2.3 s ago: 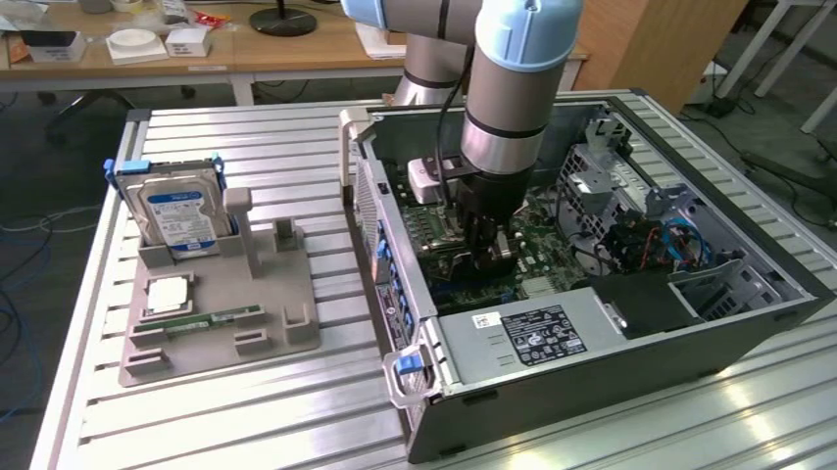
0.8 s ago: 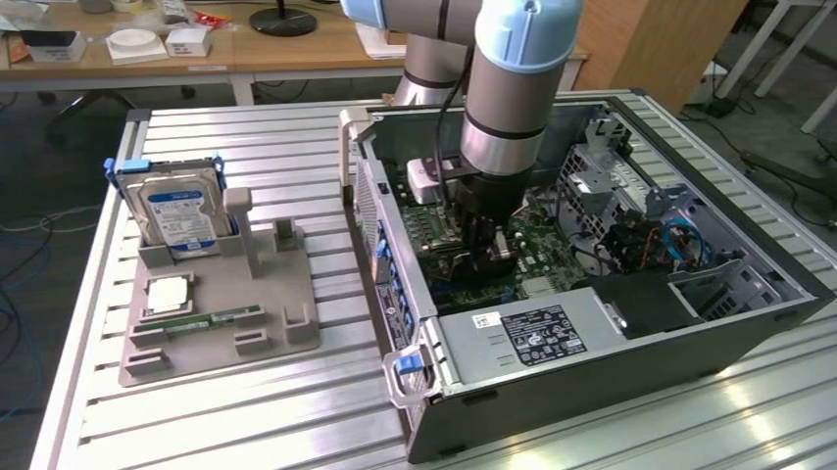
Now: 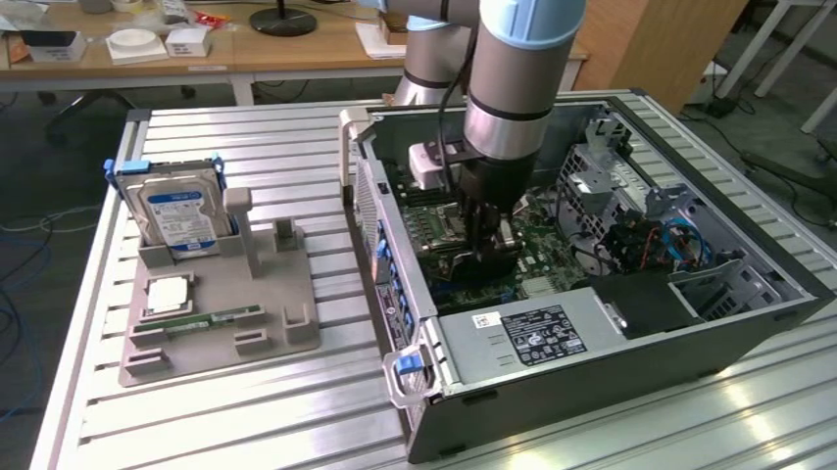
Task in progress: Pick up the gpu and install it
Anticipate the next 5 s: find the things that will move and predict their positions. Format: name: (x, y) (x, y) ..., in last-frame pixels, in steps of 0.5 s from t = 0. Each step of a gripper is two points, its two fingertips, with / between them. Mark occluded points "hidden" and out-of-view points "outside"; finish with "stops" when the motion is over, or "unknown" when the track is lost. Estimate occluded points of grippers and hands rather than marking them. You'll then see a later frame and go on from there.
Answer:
gripper: (470, 252)/(477, 267) (473, 244)/(480, 259) (474, 247)/(479, 256) (476, 251)/(477, 251) (476, 251)/(477, 251) (476, 251)/(477, 251) (476, 251)/(477, 251) (469, 252)/(469, 253) stops

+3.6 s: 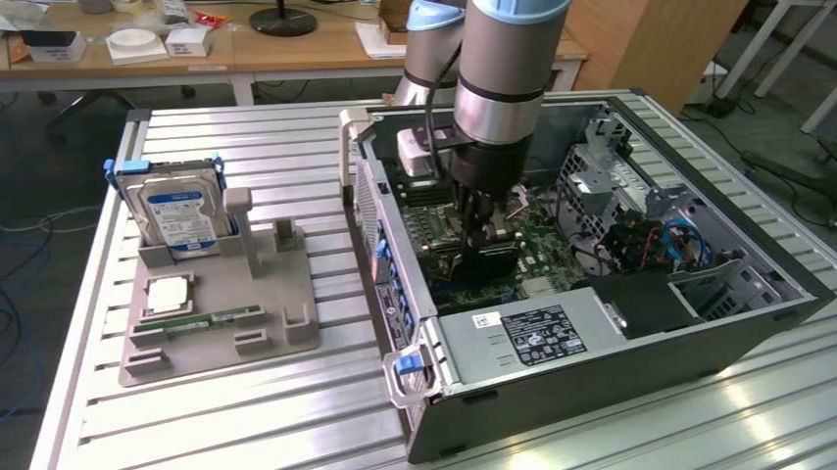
gripper: (468, 252)/(468, 252) (468, 249)/(468, 249) (469, 248)/(469, 248) (467, 248)/(467, 248) (461, 249)/(461, 249) (460, 249)/(460, 249) (459, 249)/(459, 249) (452, 250)/(452, 250) (447, 249)/(447, 249) (439, 250)/(439, 250) (429, 250)/(429, 250)

